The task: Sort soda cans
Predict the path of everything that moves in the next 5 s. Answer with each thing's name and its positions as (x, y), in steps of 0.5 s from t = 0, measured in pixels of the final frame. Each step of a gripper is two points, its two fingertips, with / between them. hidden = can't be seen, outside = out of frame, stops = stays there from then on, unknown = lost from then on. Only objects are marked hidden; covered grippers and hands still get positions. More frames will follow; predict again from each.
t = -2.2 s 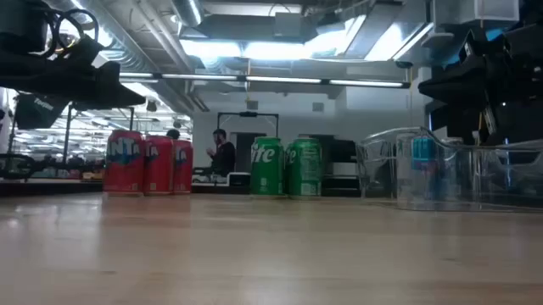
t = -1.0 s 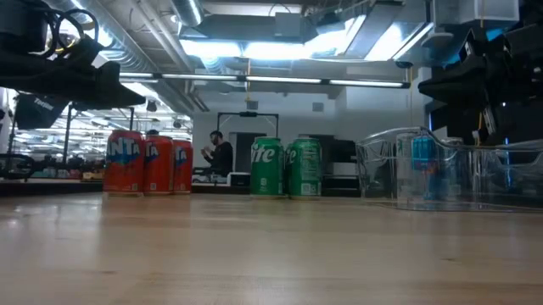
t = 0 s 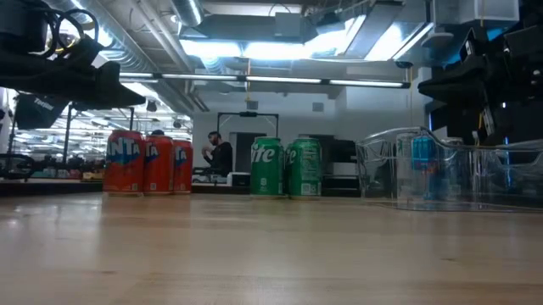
clear plastic bin: (454, 169) (454, 169) (454, 169) (454, 169) (454, 169) (454, 169) (454, 169) (454, 169) (445, 169) (399, 168) (353, 166)
robot's right gripper: (415, 96)/(415, 93) (413, 69)/(413, 67) (377, 48)/(377, 47) (343, 48)/(342, 46) (347, 96)/(332, 83) (384, 123)/(358, 110) (384, 99)/(361, 97) (393, 110)/(374, 116) (410, 128)/(391, 133) (402, 157)/(384, 158) (389, 157)/(388, 157)

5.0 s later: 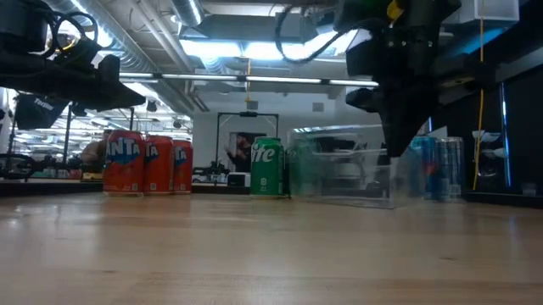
clear plastic bin: (353, 166) (350, 156) (310, 110) (288, 103) (274, 115) (276, 125) (296, 142) stops
robot's left gripper: (141, 102)/(143, 102) (141, 102)/(143, 102) (141, 103)/(143, 102) (141, 103)/(143, 102) (141, 103)/(143, 102) (141, 103)/(143, 102) (141, 102)/(143, 102) (143, 90)/(148, 85) (164, 58)/(169, 47) (175, 25)/(176, 9) (37, 10)/outside
robot's right gripper: (389, 157)/(388, 157) (397, 145)/(397, 145) (410, 71)/(409, 71) (453, 38)/(453, 38) (487, 35)/(487, 35) (507, 52)/(461, 58) outside outside (372, 27)/(354, 9) (362, 88)/(352, 65) (365, 84)/(355, 61)

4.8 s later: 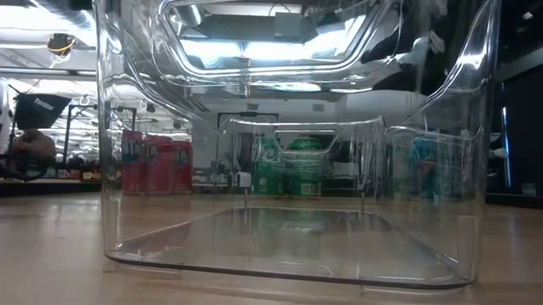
clear plastic bin: hidden hidden hidden hidden hidden (3, 75) (10, 125) (25, 147) (25, 159) stops
robot's left gripper: (109, 17)/outside outside outside outside outside outside (22, 123)/(22, 123) (75, 143)/(74, 143) (77, 152)/(69, 152) (97, 118)/(79, 114) (177, 64)/(167, 50)
robot's right gripper: (365, 85)/(354, 62) (365, 84)/(354, 60) (365, 84)/(354, 60) (365, 84)/(355, 60) (365, 83)/(355, 60) (365, 96)/(353, 72) (365, 103)/(353, 78) (365, 103)/(353, 78) (367, 104)/(354, 80) (366, 104)/(354, 80) (366, 79)/(351, 55)

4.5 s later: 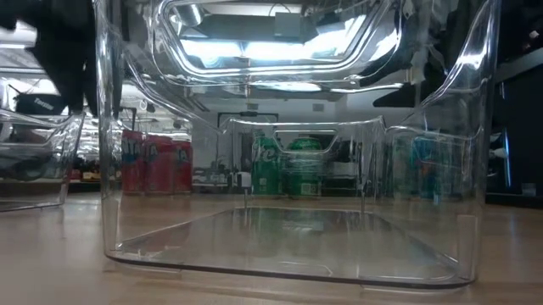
clear plastic bin: (295, 142) (295, 142) (295, 142) (292, 142) (285, 141) (278, 141) (275, 141) stops
robot's left gripper: (97, 118)/(79, 114) (177, 64)/(167, 50) (178, 147)/(173, 144) (181, 171)/(171, 169) (183, 170)/(173, 167) (174, 166)/(161, 160) (166, 165)/(151, 157) (168, 65)/(159, 56) (190, 48)/(186, 42) (184, 87)/(179, 86) (182, 96)/(176, 98)
robot's right gripper: (366, 104)/(354, 80) (366, 79)/(351, 55) (423, 148)/(395, 133) (416, 143)/(388, 128) (410, 128)/(381, 120) (395, 146)/(368, 135) (383, 143)/(359, 131) (361, 49)/(344, 39) (371, 71)/(353, 62) (411, 92)/(379, 84) (435, 99)/(414, 93)

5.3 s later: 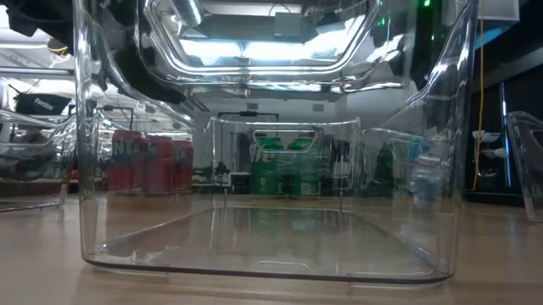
slim silver can: (452, 169) (452, 169) (452, 169) (452, 169) (452, 169) (452, 169) (452, 169) (452, 169) (452, 169) (451, 155) (448, 117)
robot's right gripper: (447, 112)/(428, 106) (452, 122)/(434, 117) (453, 127)/(437, 123) (461, 147)/(446, 143) (456, 147)/(444, 141) (449, 148)/(441, 140) (450, 162)/(442, 152) (453, 176)/(441, 170) (457, 175)/(448, 170) (452, 162)/(444, 158) (458, 117)/(447, 117)

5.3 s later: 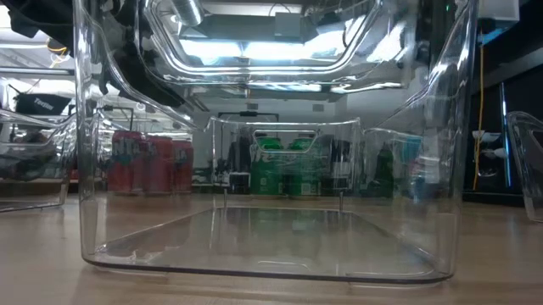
slim silver can: (446, 95) (467, 61) (520, 53) hidden hidden hidden hidden hidden hidden hidden hidden
robot's right gripper: (448, 90)/(436, 93) (479, 53)/(455, 66) outside/(524, 65) outside outside outside outside outside outside (526, 71)/(483, 74) (445, 88)/(421, 79)

